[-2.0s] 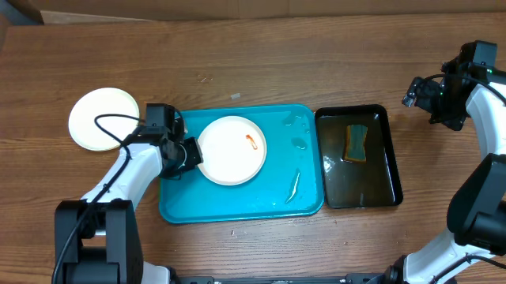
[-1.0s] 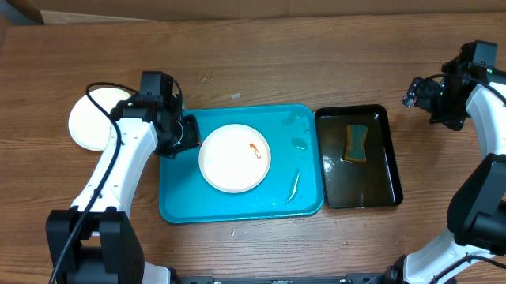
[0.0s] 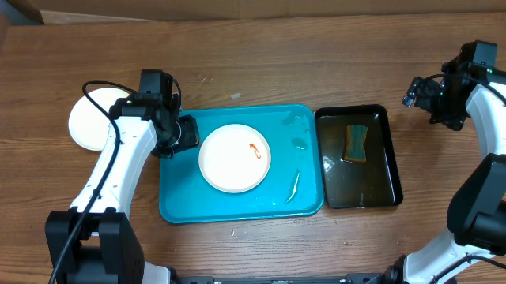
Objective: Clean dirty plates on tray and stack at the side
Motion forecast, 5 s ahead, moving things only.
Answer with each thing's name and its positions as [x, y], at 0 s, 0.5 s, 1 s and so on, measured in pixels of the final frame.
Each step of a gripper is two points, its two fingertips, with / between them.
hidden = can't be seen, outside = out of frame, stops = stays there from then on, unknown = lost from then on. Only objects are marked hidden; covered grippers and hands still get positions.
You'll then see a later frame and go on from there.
robot's left gripper: [178, 147]/[198, 141] [183, 156]/[206, 150] [177, 156]/[213, 147] stops
robot's right gripper: [405, 101]/[438, 119] [404, 94]/[437, 112] [361, 118]/[375, 131] [348, 130]/[369, 136] [347, 134]/[367, 138] [352, 148]/[359, 149] [343, 156]/[367, 161] [347, 163]/[367, 168] [345, 138]/[372, 144] [357, 147]/[358, 147] [358, 136]/[360, 136]

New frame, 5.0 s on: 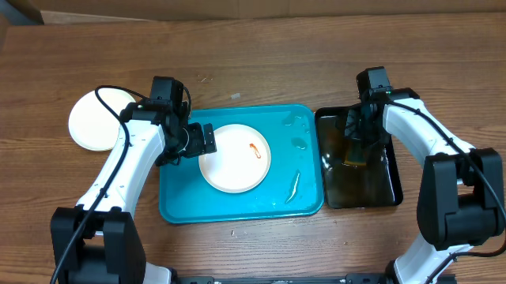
robot's left gripper: [177, 157]/[213, 147] [177, 157]/[213, 147] [177, 155]/[213, 146] [196, 156]/[206, 153] [196, 172]/[208, 169] [200, 175]/[206, 173] [204, 169]/[208, 168] stops
robot's right gripper: [358, 136]/[360, 136] [353, 128]/[372, 133] [355, 127]/[379, 131] [355, 127]/[379, 132] [355, 128]/[379, 132] [355, 128]/[379, 132] [349, 133]/[373, 138] [349, 149]/[365, 153] [349, 158]/[363, 161] [345, 148]/[369, 153] [356, 146]/[357, 146]

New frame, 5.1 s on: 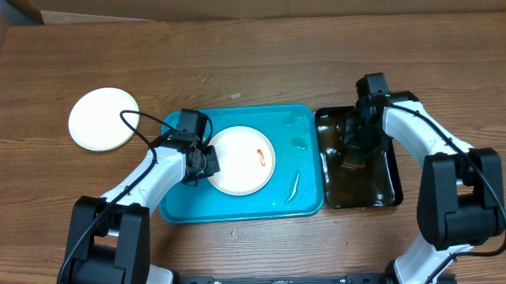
green and yellow sponge: [355, 151] [363, 142] [364, 148] [360, 148] [357, 142] [285, 138] [272, 147] [272, 154] [277, 157] [297, 148] [316, 139]
robot's right gripper: [356, 147]/[357, 147] [364, 135]/[364, 135] [366, 141]/[366, 141] [362, 141]/[363, 141] [357, 131]/[357, 131] [282, 125]/[282, 125] [268, 133]/[268, 133] [269, 147]/[274, 146] [273, 150]/[273, 150] [238, 160]/[238, 160] [276, 133]/[276, 133]

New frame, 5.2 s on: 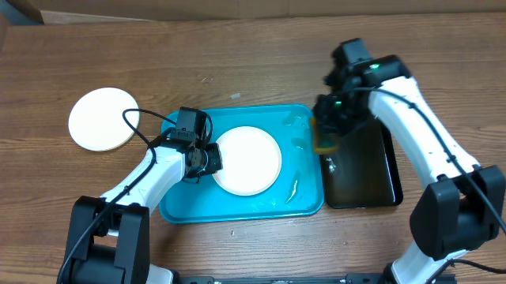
white plate with sauce smear: [247, 161] [247, 161] [247, 161] [247, 161] [247, 155] [260, 128] [320, 134] [364, 133] [365, 123] [331, 112] [238, 95]
green and yellow sponge: [323, 136] [348, 144] [356, 152] [355, 151] [355, 151] [355, 151] [355, 151] [355, 151] hidden hidden [355, 151]
robot's left gripper: [210, 165]/[214, 164] [210, 165]/[215, 164] [206, 166]/[219, 163] [207, 167]/[218, 165] [212, 160]/[212, 160] [216, 118]/[216, 118] [277, 113]/[278, 113] [339, 122]/[339, 123] [350, 105]/[350, 105] [310, 111]/[310, 111] [191, 95]/[191, 95]
robot's right gripper: [324, 131]/[324, 131] [356, 147]/[360, 147] [344, 135]/[372, 140] [396, 101]/[426, 122] [409, 102]/[438, 126] stops

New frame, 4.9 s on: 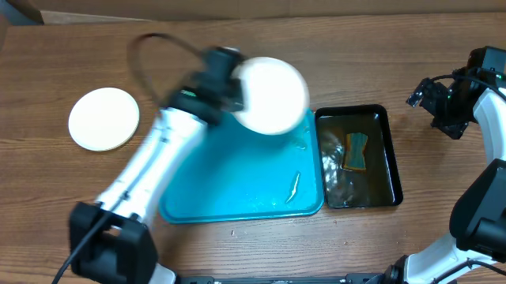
white plate with sauce smear: [269, 95] [115, 93] [109, 107] [104, 118] stops
robot's left gripper: [223, 94]/[223, 94] [84, 120]/[84, 120] [82, 136]/[82, 136] [82, 137]/[98, 111] [139, 115]/[158, 91] [161, 111]/[182, 90] stops
robot's right gripper: [408, 102]/[438, 126] [408, 102]/[438, 126] [408, 102]/[438, 126] [408, 102]/[438, 126] [408, 102]/[438, 126] [408, 102]/[438, 126] [408, 102]/[438, 126] [408, 100]/[438, 124] [376, 75]/[416, 89] [382, 84]/[431, 82] [411, 130]/[471, 113]

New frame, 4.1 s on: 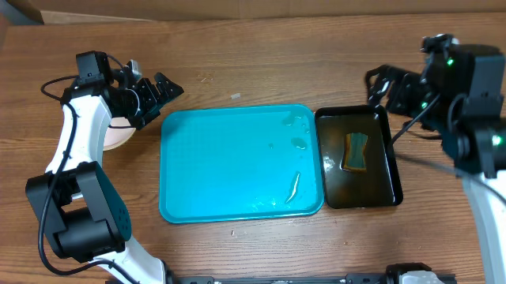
robot's left gripper: [161, 111]/[182, 90] [161, 111]/[182, 90] [161, 111]/[182, 90] [161, 111]/[182, 90] [161, 111]/[182, 90] [161, 111]/[182, 90] [161, 111]/[182, 90] [161, 111]/[182, 90] [161, 111]/[182, 90] [161, 111]/[182, 90] [140, 104]/[168, 84]
robot's right gripper: [365, 78]/[405, 89] [396, 85]/[450, 77] [409, 137]/[468, 119] [384, 159]/[434, 143] [367, 159]/[411, 147] [358, 164]/[397, 157] stops

